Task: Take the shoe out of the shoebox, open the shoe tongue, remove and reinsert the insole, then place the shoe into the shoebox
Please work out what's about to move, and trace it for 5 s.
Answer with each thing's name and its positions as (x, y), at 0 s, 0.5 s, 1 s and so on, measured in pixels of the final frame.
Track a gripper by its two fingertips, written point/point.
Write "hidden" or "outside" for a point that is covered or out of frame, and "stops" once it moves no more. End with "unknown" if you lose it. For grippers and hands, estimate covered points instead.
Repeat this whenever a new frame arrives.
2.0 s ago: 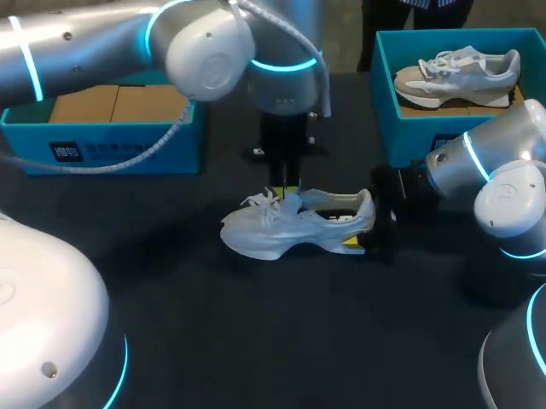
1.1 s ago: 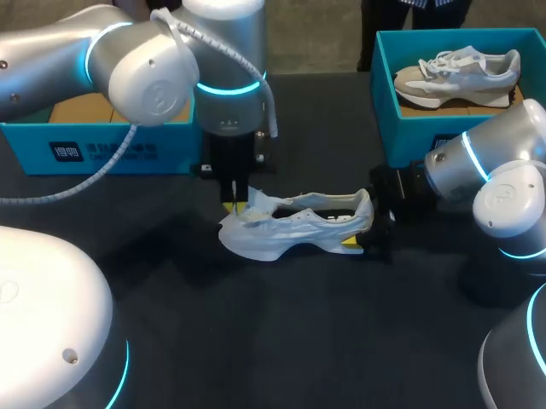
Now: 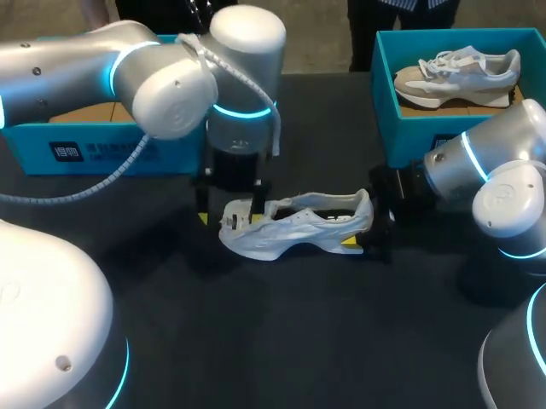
robot's left gripper: (210, 221)/(246, 221) (215, 190)/(261, 193) (226, 151)/(267, 165) (250, 131)/(270, 150) (262, 135)/(262, 136) (265, 134)/(265, 135) (296, 155)/(296, 155) (313, 170)/(313, 170) (321, 164)/(321, 164) (318, 191)/(318, 191) (327, 200)/(327, 201)

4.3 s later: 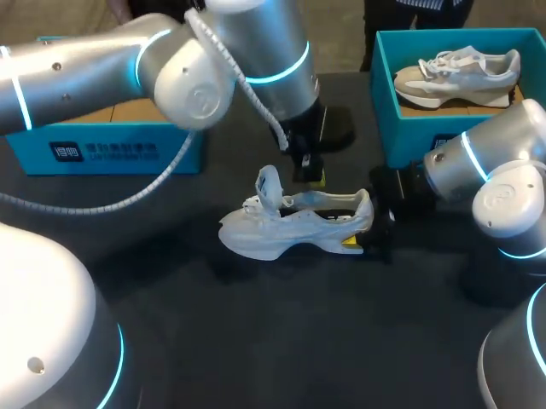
blue insole with black top: (305, 225) (305, 225) (305, 225) (305, 225) (305, 225) (305, 225) (305, 225) (305, 223) (305, 219) (305, 214) (305, 209)
robot's left gripper: (319, 181)/(319, 182) (324, 197)/(324, 198) (328, 209)/(328, 209) (325, 223)/(325, 224) (320, 226)/(319, 231) (319, 223)/(317, 235) (314, 231)/(314, 232) (310, 223)/(310, 224) (306, 213)/(306, 214) (305, 203)/(305, 203) (304, 197)/(303, 198)

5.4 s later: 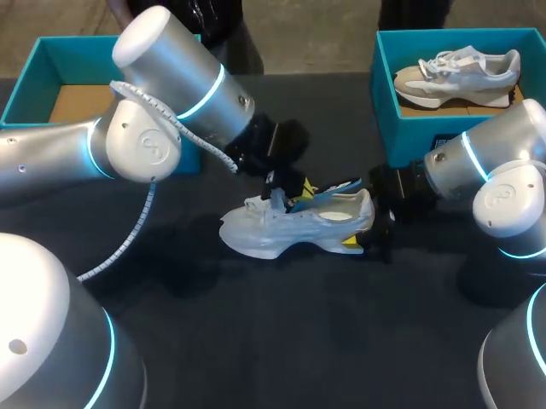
blue insole with black top: (305, 204) (311, 207) (312, 207) (312, 207) (313, 206) (319, 201) (324, 189) (331, 172) (324, 166) (317, 159) (315, 160)
robot's left gripper: (309, 197)/(309, 198) (318, 196)/(318, 198) (320, 183)/(318, 214) (320, 191)/(320, 212) (325, 201)/(325, 205) (333, 196)/(333, 198) (336, 182)/(336, 183) (339, 162)/(339, 163) (331, 143)/(331, 145) (321, 140)/(320, 142) (317, 140)/(317, 141)

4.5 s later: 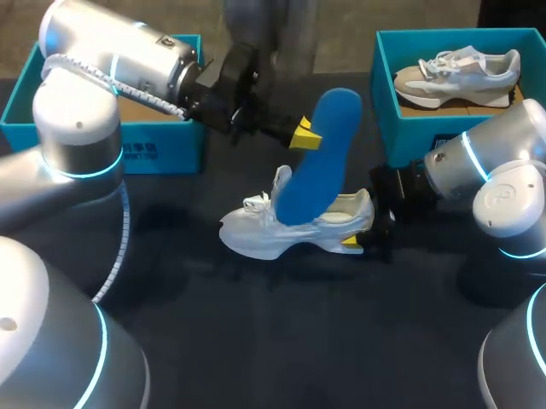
blue insole with black top: (317, 159) (315, 160) (312, 166) (308, 167) (299, 171) (306, 157) (311, 147) (309, 153) (308, 157) stops
robot's left gripper: (321, 140)/(320, 142) (317, 140)/(317, 141) (312, 139)/(311, 140) (311, 135)/(311, 135) (295, 138)/(294, 139) (296, 116)/(295, 116) (304, 112)/(304, 112) (306, 111)/(306, 110) (302, 117)/(302, 117) stops

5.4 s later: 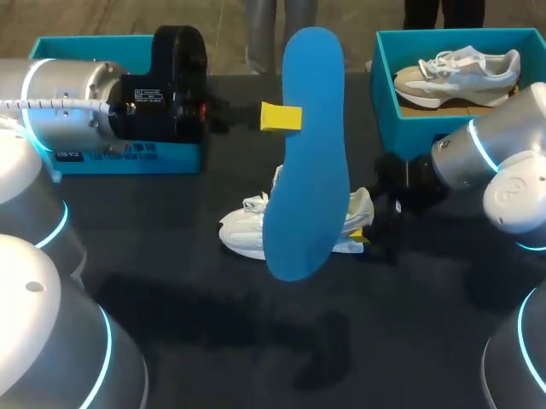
white sneaker: (297, 225) (297, 225) (297, 225) (297, 225) (297, 225) (297, 225) (297, 225) (297, 225) (297, 225) (298, 209) (299, 194)
robot's right gripper: (353, 239)/(355, 209) (351, 230)/(358, 200) (349, 224)/(360, 192) (347, 218)/(356, 184) (345, 219)/(352, 184) (344, 217)/(352, 183) (326, 207)/(333, 172) (321, 215)/(326, 185) (324, 208)/(326, 201) (330, 202)/(330, 200) (327, 197)/(328, 197)

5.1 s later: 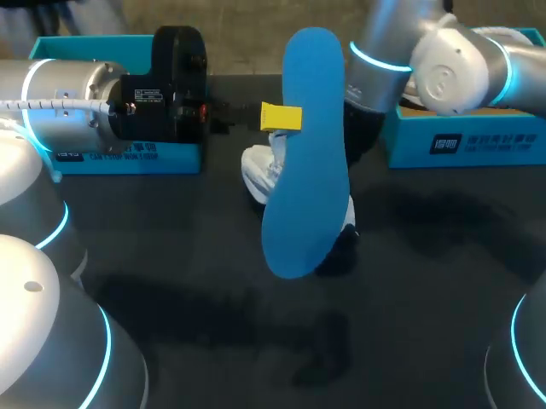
white sneaker: (299, 192) (306, 193) (308, 196) (307, 202) (304, 208) stops
blue insole with black top: (306, 156) (306, 156) (306, 156) (306, 156) (306, 156) (306, 156) (306, 156) (306, 156) (306, 156) (303, 150) (298, 141)
robot's left gripper: (302, 118)/(302, 117) (302, 118)/(302, 117) (302, 118)/(302, 117) (302, 118)/(302, 117) (302, 118)/(302, 117) (302, 118)/(302, 118) (302, 118)/(302, 118) (302, 118)/(302, 118) (302, 118)/(302, 118) (303, 120)/(302, 120) (283, 110)/(283, 111)
robot's right gripper: (328, 196)/(329, 196) (335, 200)/(336, 200) (333, 207)/(335, 207) (329, 218)/(330, 218) (319, 227)/(321, 227) (305, 223)/(322, 226) (304, 193)/(337, 205) (325, 165)/(344, 183) (333, 160)/(349, 178) (348, 136)/(355, 165) (350, 136)/(356, 165)

